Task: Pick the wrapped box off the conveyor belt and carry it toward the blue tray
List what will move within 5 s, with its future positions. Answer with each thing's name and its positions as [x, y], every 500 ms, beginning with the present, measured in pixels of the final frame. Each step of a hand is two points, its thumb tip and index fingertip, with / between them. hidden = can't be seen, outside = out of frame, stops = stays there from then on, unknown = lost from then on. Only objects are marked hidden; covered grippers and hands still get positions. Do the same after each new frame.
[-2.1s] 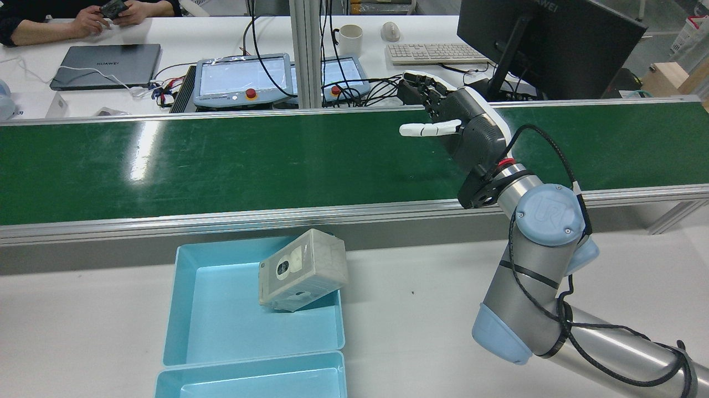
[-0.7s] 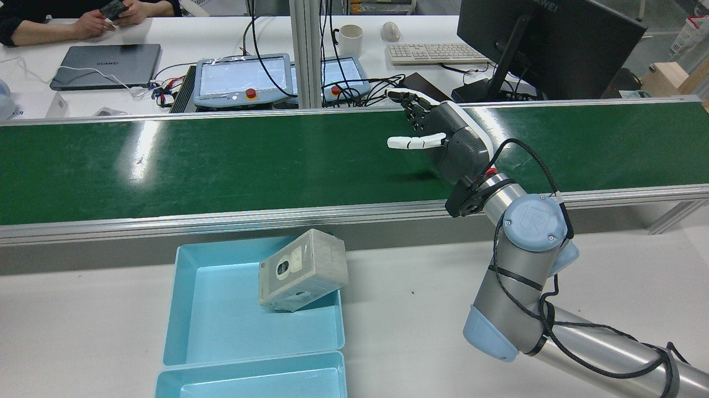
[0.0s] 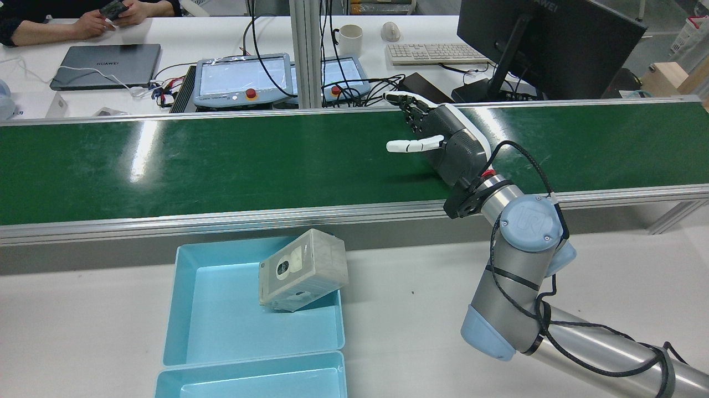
plastic-wrapped white box: hidden hidden hidden [1, 153] [6, 148] [16, 142] [27, 137] [41, 134] [50, 133] [66, 132] [87, 131]
five-fingered robot hand: [388, 147]/[385, 95] [389, 148]/[387, 97] [388, 148]/[388, 97] [389, 149]/[388, 97] [389, 148]/[388, 96] [391, 137]/[386, 85] [393, 113]/[383, 62] [379, 116]/[373, 65] [377, 118]/[371, 67] stops

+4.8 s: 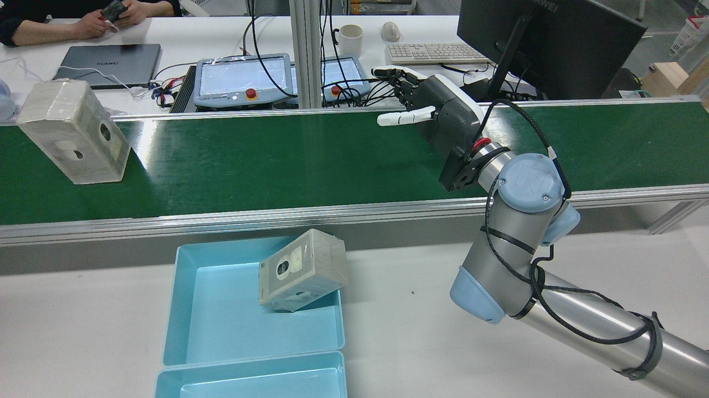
plastic-wrapped white box: [75, 132] [101, 131] [129, 130] [155, 128] [174, 128] [195, 126] [214, 126] [236, 125] [257, 124] [281, 123] [308, 123]
five-fingered robot hand: [379, 121]/[372, 71] [379, 122]/[373, 72] [378, 123]/[373, 74] [377, 123]/[372, 75] [376, 123]/[370, 75] [378, 124]/[371, 74] [379, 124]/[373, 74] [378, 123]/[372, 74] [378, 124]/[371, 74] [373, 127]/[369, 78] [369, 139]/[369, 85]

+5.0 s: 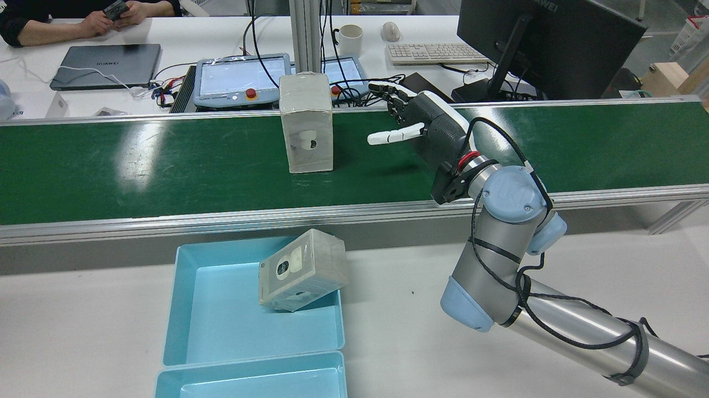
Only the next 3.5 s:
plastic-wrapped white box: [307, 123] [323, 122] [348, 121] [362, 119] [327, 118] [293, 117] [252, 133] [203, 171]
five-fingered robot hand: [369, 139]/[369, 85] [368, 139]/[367, 86] [367, 140]/[364, 88] [364, 141]/[363, 91] [331, 146]/[324, 88] [298, 151]/[286, 85] [259, 171]/[243, 99] [213, 210]/[194, 133]

